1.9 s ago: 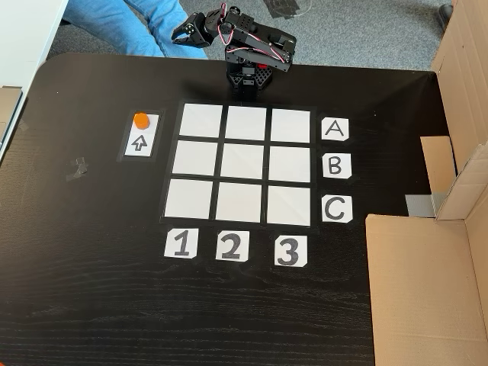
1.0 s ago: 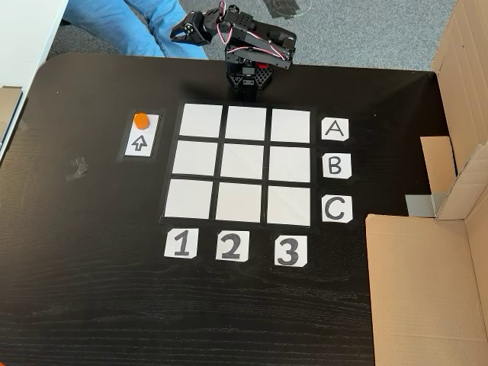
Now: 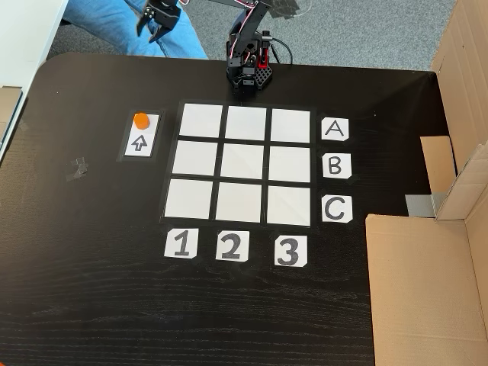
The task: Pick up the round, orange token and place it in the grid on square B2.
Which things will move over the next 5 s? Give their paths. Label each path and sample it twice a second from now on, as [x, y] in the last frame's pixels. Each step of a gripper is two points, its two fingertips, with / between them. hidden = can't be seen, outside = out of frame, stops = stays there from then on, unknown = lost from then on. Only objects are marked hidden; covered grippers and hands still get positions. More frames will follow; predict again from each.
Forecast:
round orange token: [141, 121] [141, 121] [141, 121] [141, 121] [141, 121] [141, 121] [141, 121] [141, 121] [139, 119] [135, 112] [159, 107]
gripper: [147, 43]/[141, 40] [141, 58]/[111, 47] [147, 76]/[109, 72] [150, 85]/[109, 89] [151, 98]/[112, 107] [152, 108]/[116, 123] [154, 112]/[119, 129] [151, 115]/[115, 131] [150, 120]/[142, 125] [142, 114]/[134, 117] [166, 110]/[159, 113]

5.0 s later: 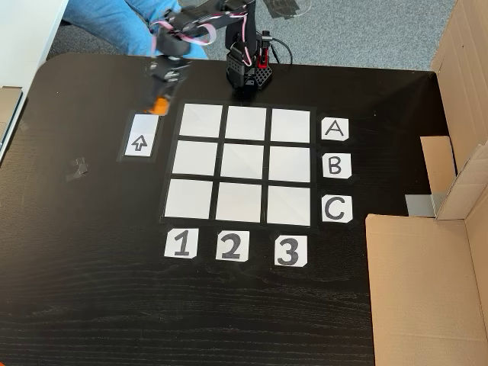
round orange token: [159, 107] [217, 112] [229, 132] [235, 146] [237, 153] [238, 156] stops
gripper: [166, 110]/[159, 113] [219, 115]/[216, 119] [232, 131]/[229, 137] [237, 144]/[234, 151] [239, 151]/[236, 157] [240, 150]/[231, 169] [231, 145]/[217, 162] [172, 92]/[157, 63] [154, 21]/[154, 20] [164, 33]/[164, 33] [164, 33]/[164, 33]

